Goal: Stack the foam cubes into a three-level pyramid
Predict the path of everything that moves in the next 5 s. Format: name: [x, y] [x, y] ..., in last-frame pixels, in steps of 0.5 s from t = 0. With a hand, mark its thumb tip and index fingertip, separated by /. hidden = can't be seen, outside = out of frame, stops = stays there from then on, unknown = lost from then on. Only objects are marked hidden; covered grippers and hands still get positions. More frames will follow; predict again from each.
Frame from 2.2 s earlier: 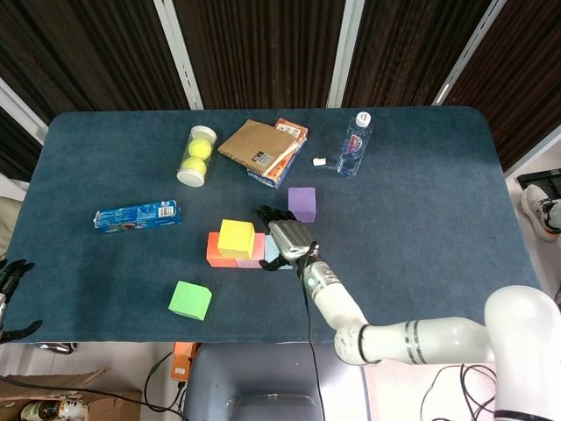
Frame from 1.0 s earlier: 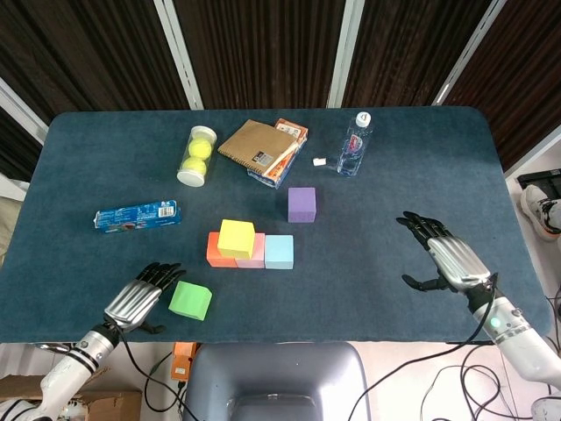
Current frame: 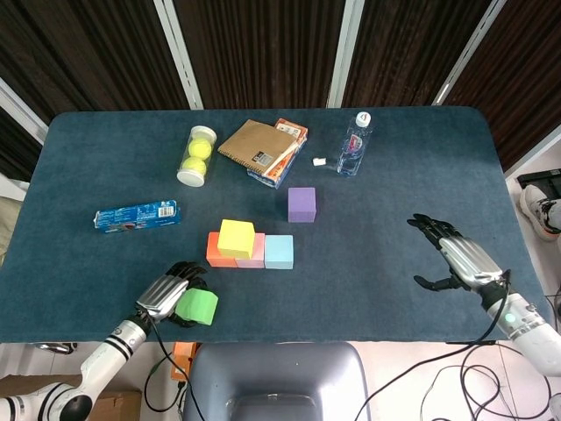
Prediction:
green foam cube: [196, 306] [228, 306] [251, 302] [256, 300] [256, 300] [256, 300] [256, 300] [256, 300] [256, 300] [256, 299] [283, 292]
left robot hand: [194, 324]/[206, 285] [229, 323]/[236, 285] [246, 323]/[250, 276] [207, 322]/[208, 267] [121, 309]/[116, 253] [76, 302]/[67, 246] [65, 303]/[55, 247] [65, 305]/[55, 250] [62, 307]/[52, 252] stops
right robot hand: [415, 277]/[408, 221] [423, 266]/[418, 210] [424, 263]/[420, 208] [410, 286]/[403, 231] [372, 308]/[364, 253] [329, 314]/[323, 262] [290, 316]/[286, 267] [274, 318]/[269, 268] [262, 322]/[259, 275] [261, 317]/[261, 278] [287, 311]/[286, 272]

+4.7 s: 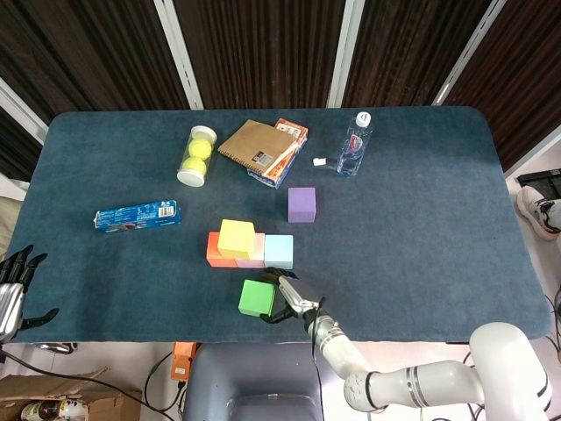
green foam cube: [257, 298] [300, 288] [326, 252] [308, 232] [291, 236] [277, 239] [270, 240] [265, 240] stops
right robot hand: [260, 316]/[261, 278] [305, 308]/[303, 268] [330, 272]/[327, 232] [313, 247]/[311, 210] [296, 251]/[294, 215] [283, 253]/[280, 218] [275, 254]/[273, 219] [271, 254]/[268, 219] [268, 255]/[265, 220] [267, 254]/[264, 219] [270, 253]/[267, 213]

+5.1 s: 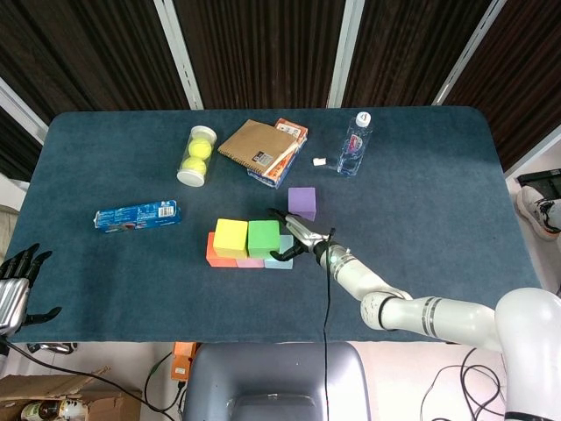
right robot hand: [271, 253]/[268, 211] [274, 253]/[271, 209] [277, 255]/[275, 209] [273, 253]/[273, 215] [273, 255]/[273, 218] [271, 255]/[271, 219] [269, 256]/[269, 220] [271, 255]/[270, 219] [269, 255]/[269, 219] [270, 257]/[271, 214] [281, 257]/[280, 209]

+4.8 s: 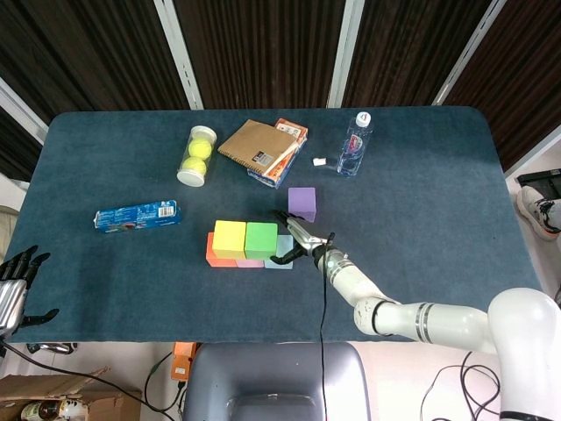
purple foam cube: [302, 204] [302, 204] [302, 204] [302, 204] [302, 204] [302, 205] [302, 202] [289, 196] [261, 203] [245, 225] [253, 224]
left robot hand: [58, 310]/[49, 254] [46, 312]/[35, 256] [37, 310]/[22, 254] [30, 308]/[13, 252] [29, 307]/[11, 251] [26, 310]/[10, 254] [24, 311]/[4, 256] [24, 313]/[4, 258] [20, 320]/[0, 265] [19, 324]/[0, 268] [17, 326]/[0, 271]
right robot hand: [271, 258]/[273, 211] [295, 255]/[290, 205] [315, 231]/[314, 182] [323, 216]/[324, 170] [310, 221]/[311, 177] [305, 217]/[306, 185] [305, 213]/[306, 182] [296, 210]/[296, 173] [266, 220]/[269, 181] [250, 241]/[252, 202] [256, 239]/[259, 201]

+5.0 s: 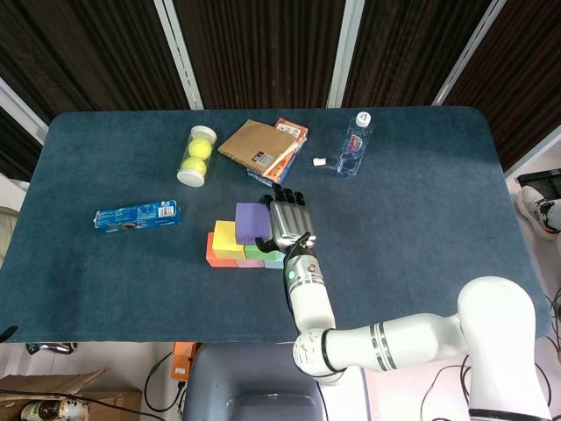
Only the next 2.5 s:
right robot hand: [256, 239]/[259, 201] [255, 242]/[259, 204] [252, 244]/[255, 206] [252, 243]/[254, 200] [256, 246]/[258, 197] [305, 243]/[303, 188]

